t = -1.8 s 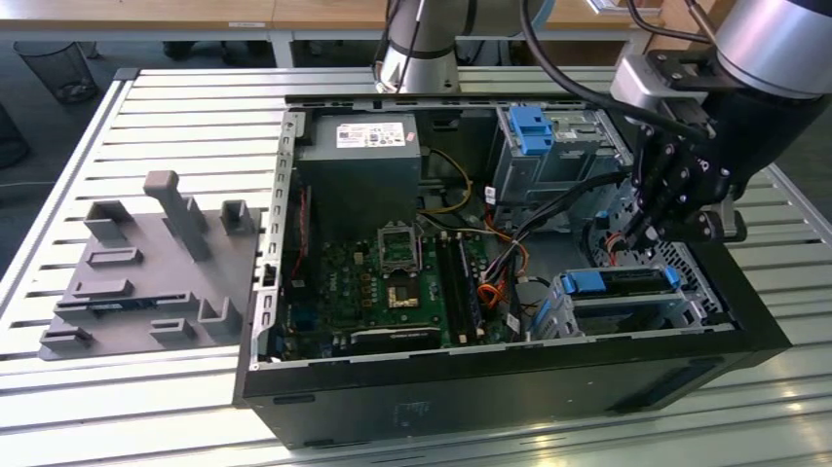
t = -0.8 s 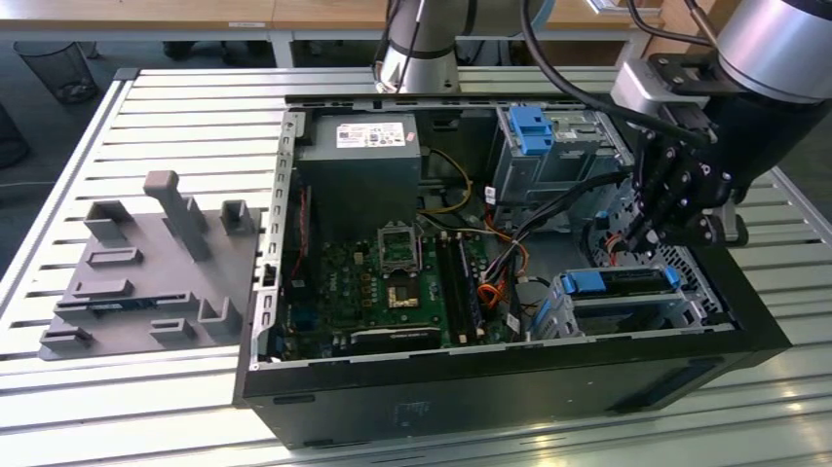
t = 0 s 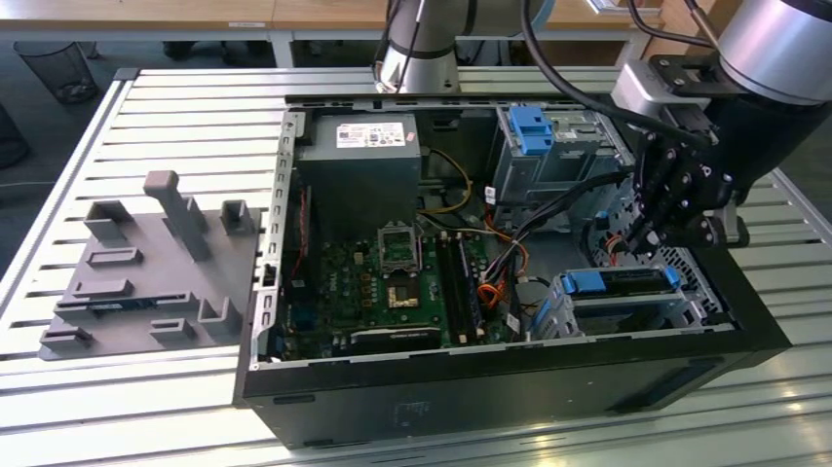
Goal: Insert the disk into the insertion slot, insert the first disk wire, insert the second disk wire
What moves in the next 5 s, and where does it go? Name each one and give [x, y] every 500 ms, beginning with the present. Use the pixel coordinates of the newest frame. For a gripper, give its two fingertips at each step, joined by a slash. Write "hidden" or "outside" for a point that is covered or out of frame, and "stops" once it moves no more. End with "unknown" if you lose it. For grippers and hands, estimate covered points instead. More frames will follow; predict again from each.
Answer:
gripper: [637, 242]/[640, 248] [637, 243]/[640, 249] [637, 244]/[640, 250] [638, 245]/[640, 251] [638, 246]/[641, 252] [638, 247]/[641, 253] [639, 248]/[642, 254] [639, 249]/[642, 255] [639, 250]/[642, 256] [640, 260]/[644, 266] [641, 261]/[644, 267]

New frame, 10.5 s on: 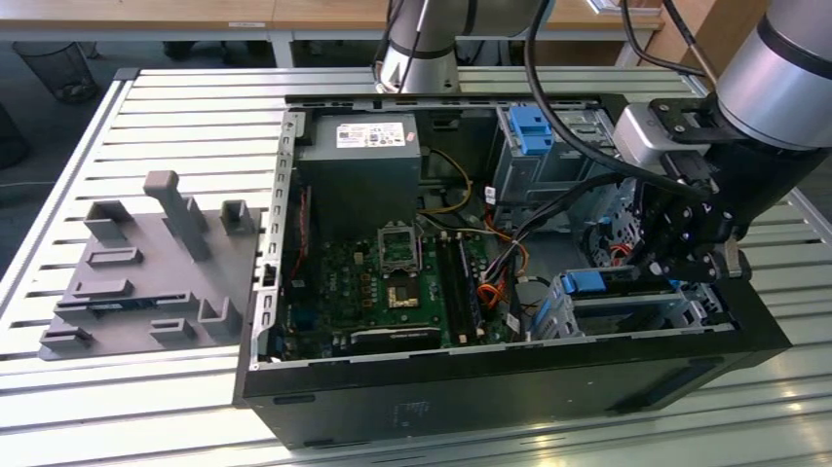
gripper: [637, 264]/[644, 277] [640, 261]/[646, 274] [642, 259]/[648, 271] [646, 263]/[646, 264] [646, 262]/[647, 263] [647, 262]/[647, 263] [646, 262]/[646, 262] [641, 262]/[642, 263] [632, 263]/[632, 264] [624, 262]/[624, 263] [623, 255]/[624, 256]

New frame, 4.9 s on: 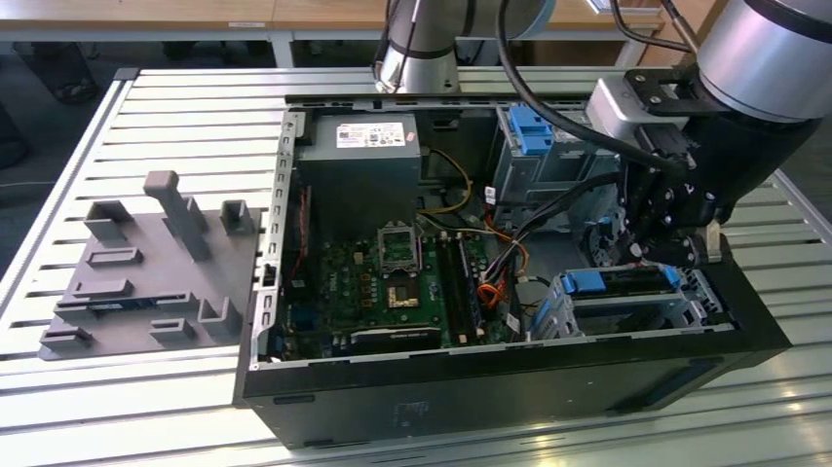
gripper: [624, 256]/[624, 257] [620, 254]/[620, 255] [617, 253]/[617, 254] [613, 248]/[614, 248] [608, 240]/[609, 241] [604, 234]/[604, 234] [598, 230]/[598, 230] [594, 225]/[594, 226] [592, 221]/[592, 221] stops

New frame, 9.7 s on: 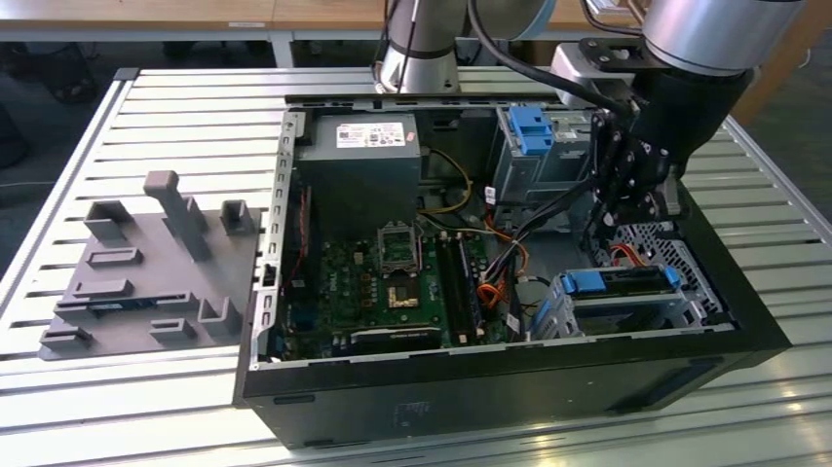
gripper: [598, 229]/[600, 233] [597, 227]/[599, 231] [593, 217]/[594, 221] [593, 218]/[594, 222] [595, 223]/[596, 227] [597, 228]/[599, 232] [599, 232]/[601, 237] [602, 238]/[604, 243] [605, 247]/[607, 251] [609, 253]/[611, 257] [615, 254]/[617, 258]

